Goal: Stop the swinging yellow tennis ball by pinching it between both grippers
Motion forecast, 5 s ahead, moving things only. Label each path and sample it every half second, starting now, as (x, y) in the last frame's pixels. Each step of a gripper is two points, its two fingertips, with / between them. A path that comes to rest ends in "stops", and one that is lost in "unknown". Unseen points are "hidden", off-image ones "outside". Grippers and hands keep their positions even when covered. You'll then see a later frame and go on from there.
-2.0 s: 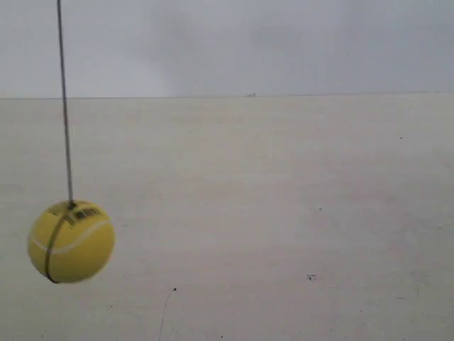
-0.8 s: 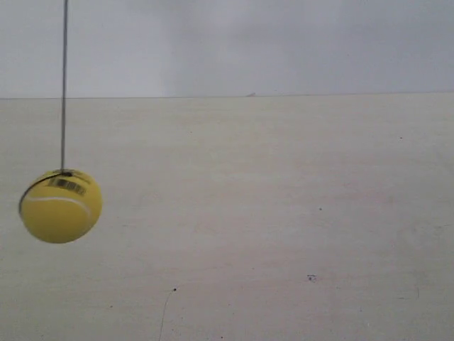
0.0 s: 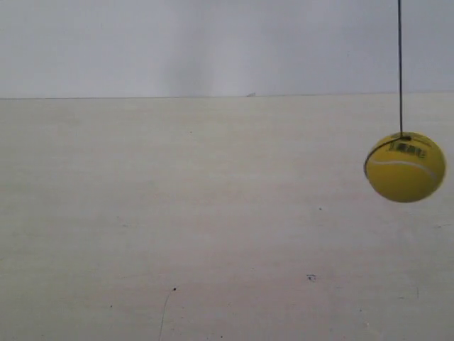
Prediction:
yellow tennis ball: (405, 167) (90, 265) (114, 259) (150, 254) (186, 249) (212, 242) (226, 232) (239, 222) (241, 206) (241, 193) (234, 188)
robot's left gripper: outside (89, 142)/(90, 145) (130, 164)/(130, 168) (138, 187)/(138, 191) (145, 196)/(145, 199) (159, 206)/(159, 210) (166, 212)/(165, 216) (171, 217)/(171, 221) (173, 211)/(172, 215) (185, 219)/(184, 224) (186, 213)/(186, 217)
robot's right gripper: outside (373, 165)/(373, 165) (331, 188)/(331, 188) (321, 194)/(321, 194) (316, 196)/(316, 196) (313, 196)/(313, 196) (310, 201)/(310, 201) (309, 204)/(309, 204) (309, 206)/(309, 206) (309, 206)/(309, 206) (310, 182)/(310, 182)

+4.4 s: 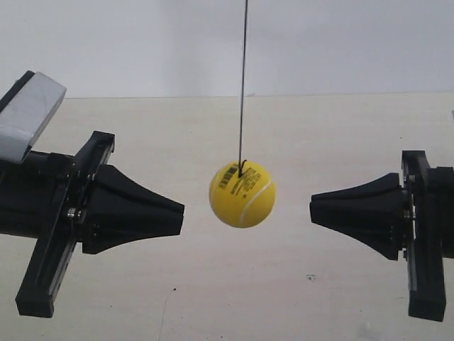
yellow tennis ball: (242, 194) (235, 189) (229, 184) (222, 179) (243, 200) (264, 221) (244, 226) (232, 194) (230, 196) (247, 222) (255, 235)
robot's left gripper: (183, 218)/(182, 222) (186, 214)/(186, 218) (186, 212)/(186, 216) (186, 212)/(186, 216) (186, 197)/(186, 202) (186, 198)/(186, 202) (187, 206)/(187, 210) (187, 208)/(186, 212) (187, 197)/(187, 201) (192, 196)/(192, 200) (194, 193)/(194, 197)
robot's right gripper: (309, 207)/(309, 207) (310, 191)/(310, 191) (299, 198)/(299, 198) (264, 206)/(264, 206) (265, 195)/(265, 195) (264, 195)/(264, 195) (264, 201)/(264, 201) (263, 207)/(263, 207) stops

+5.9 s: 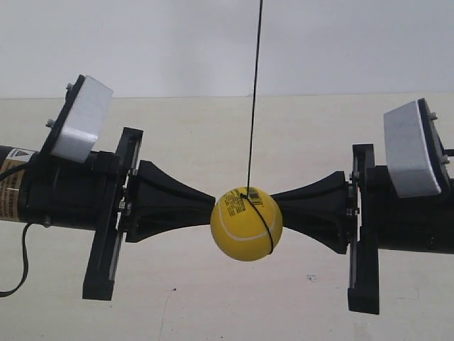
yellow tennis ball: (246, 224) (255, 223) (256, 211) (254, 212) (251, 212) (250, 210) (250, 210) (250, 211) (252, 213) stops
robot's left gripper: (214, 209)/(214, 214) (215, 211)/(215, 215) (216, 211)/(216, 216) (217, 211)/(217, 215) (217, 212)/(217, 216) (218, 213)/(218, 217) (218, 211)/(218, 216) (218, 211)/(218, 216) (210, 163)/(210, 167) outside outside
robot's right gripper: (264, 208)/(264, 208) (266, 208)/(266, 208) (270, 209)/(270, 209) (294, 192)/(294, 192) (291, 199)/(291, 199) (289, 199)/(289, 199) (289, 197)/(289, 197) (290, 197)/(290, 197) (293, 160)/(293, 160) outside outside

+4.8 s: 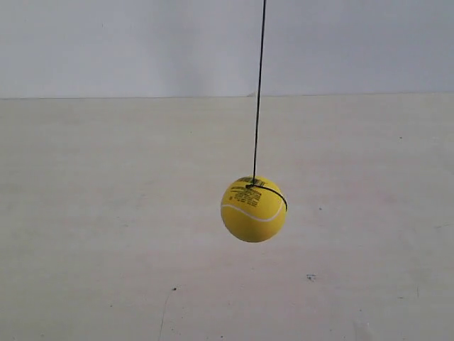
yellow tennis ball: (253, 209) (259, 216) (262, 211) (263, 215) (265, 219) (268, 220) (276, 214) (265, 218) (270, 210) (281, 209) (267, 223)

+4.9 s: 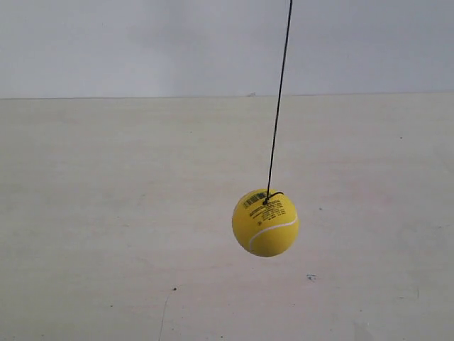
yellow tennis ball: (265, 222) (274, 225) (283, 227) (297, 227) (330, 220) (311, 232) (327, 218) (356, 196) (342, 177) (372, 178) (366, 171)

